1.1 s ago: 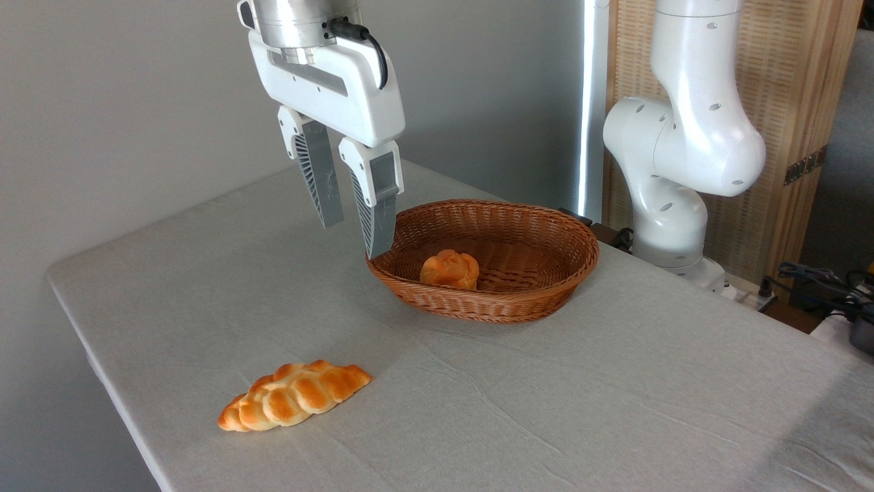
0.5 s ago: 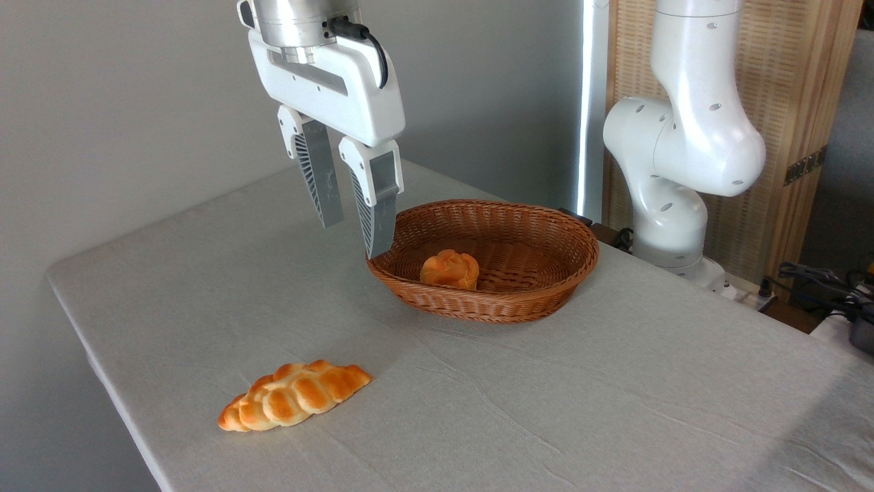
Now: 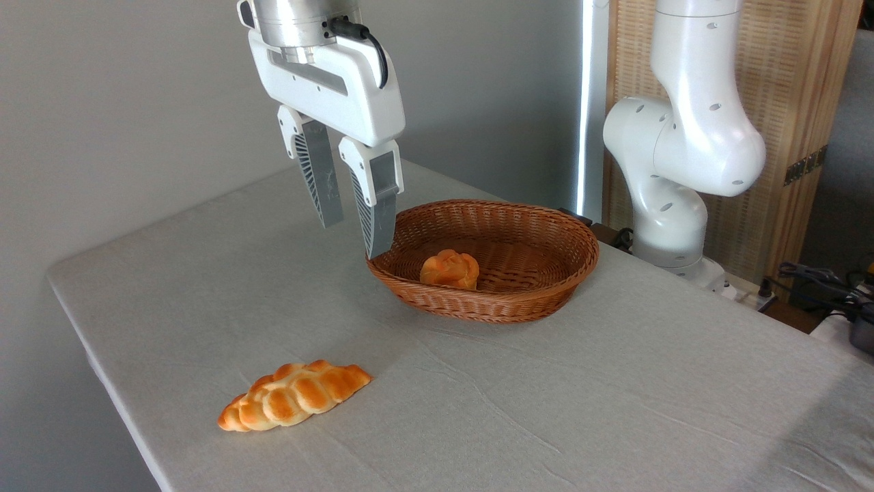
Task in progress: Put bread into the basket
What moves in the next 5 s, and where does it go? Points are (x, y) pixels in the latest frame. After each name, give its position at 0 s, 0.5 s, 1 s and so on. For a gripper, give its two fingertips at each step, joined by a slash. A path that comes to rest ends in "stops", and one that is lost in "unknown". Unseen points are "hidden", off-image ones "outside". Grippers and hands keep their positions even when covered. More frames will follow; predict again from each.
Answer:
robot gripper: (333, 224)/(380, 256) (333, 225)/(380, 257) (333, 226)/(380, 258) (333, 228)/(380, 259) (333, 229)/(380, 260) (333, 230)/(379, 260) (324, 233)/(371, 265) (289, 256)/(330, 289) (263, 302)/(288, 341) (280, 349)/(297, 390) (288, 370)/(304, 405)

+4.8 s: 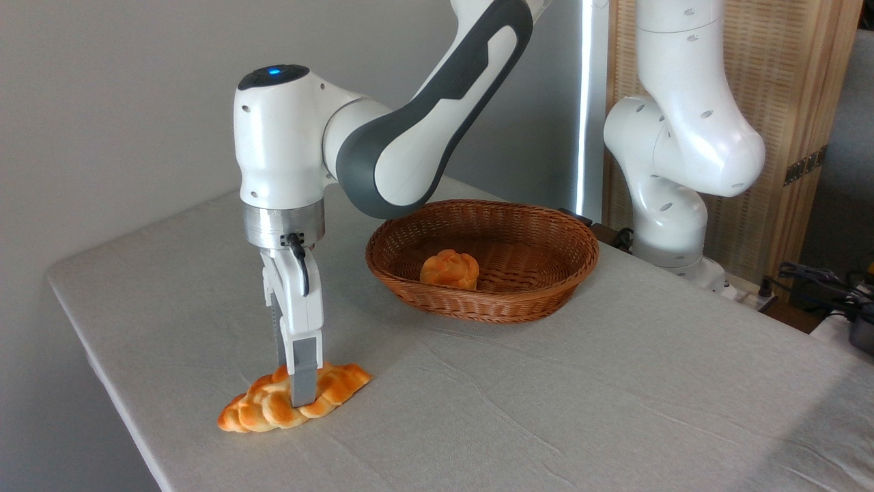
long braided bread: (294, 398) (293, 397) (307, 372) (379, 256) (433, 241) (482, 251) stops
robot gripper: (288, 369)/(305, 405) (289, 371)/(302, 404) (305, 353)/(314, 372) (376, 236)/(387, 248) (431, 222)/(442, 232) (482, 232)/(492, 245) (402, 204)/(426, 226) (333, 187)/(370, 217) (310, 209)/(360, 238) (316, 207)/(365, 234) (322, 209)/(373, 235)

